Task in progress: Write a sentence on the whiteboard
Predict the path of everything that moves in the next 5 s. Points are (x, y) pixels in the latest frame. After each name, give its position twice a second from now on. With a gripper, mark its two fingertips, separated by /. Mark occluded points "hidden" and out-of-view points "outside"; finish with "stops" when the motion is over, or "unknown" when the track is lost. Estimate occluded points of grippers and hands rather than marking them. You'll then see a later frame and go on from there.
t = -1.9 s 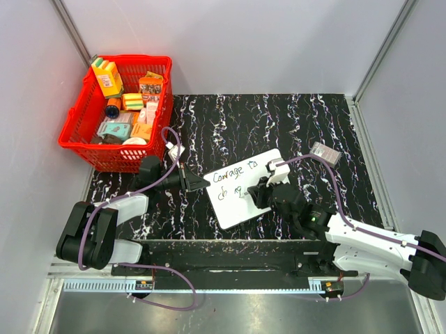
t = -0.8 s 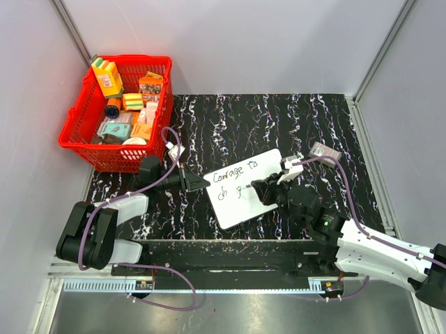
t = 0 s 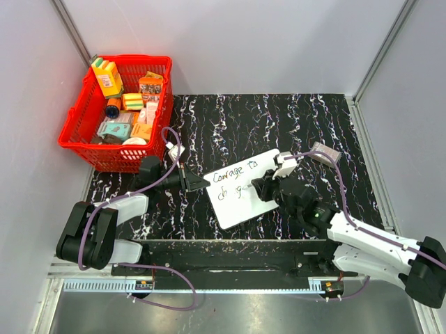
marker pen: (256, 183) (256, 182) (257, 181) (257, 180) (256, 180) (257, 181) (258, 181) (261, 180) (262, 179) stops
right gripper: (252, 182)/(254, 186) (252, 181)/(254, 185) (252, 179)/(255, 183) (253, 178)/(255, 182) (251, 179)/(254, 183) (253, 179)/(255, 183) (255, 179)/(257, 184) (258, 178)/(260, 182) (258, 177)/(260, 181) stops

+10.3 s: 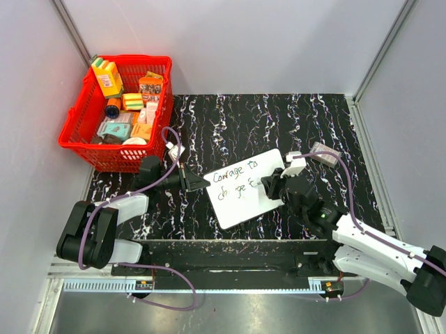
marker pen: (265, 181) (266, 181) (266, 175) (266, 170) (266, 172) (266, 176) (267, 179) (266, 181) (267, 178) stops
right gripper: (261, 179)/(263, 183) (263, 179)/(265, 183) (263, 172)/(265, 177) (263, 167)/(265, 172) (262, 170)/(264, 175) (263, 174)/(265, 178) stops

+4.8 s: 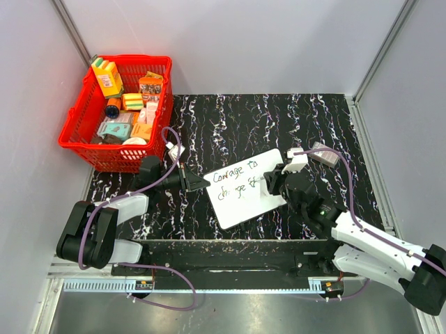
marker pen: (268, 175) (268, 179) (268, 180) (270, 178) (270, 175) (269, 174) (270, 176) (271, 176) (272, 176) (273, 170) (277, 167)
right gripper: (264, 174)/(266, 178) (265, 177)/(267, 181) (265, 178)/(267, 182) (267, 176)/(269, 180) (267, 173)/(269, 177) (266, 171)/(268, 175) (266, 173)/(269, 177) (267, 174)/(270, 178) (268, 173)/(270, 178) (270, 168)/(272, 172) (274, 164)/(276, 168)

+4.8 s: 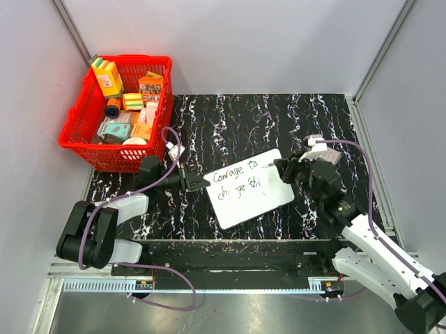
marker pen: (277, 164) (277, 172) (275, 173) (275, 175) (276, 177) (276, 175) (276, 174) (277, 175) (279, 176) (281, 173) (282, 170)
right gripper: (274, 161)/(276, 165) (273, 170)/(275, 174) (271, 170)/(273, 175) (272, 172)/(274, 176) (272, 174)/(274, 178) (272, 173)/(274, 177) (273, 172)/(275, 176) (274, 172)/(276, 177) (275, 173)/(277, 177) (277, 170)/(279, 174) (279, 167)/(281, 171)

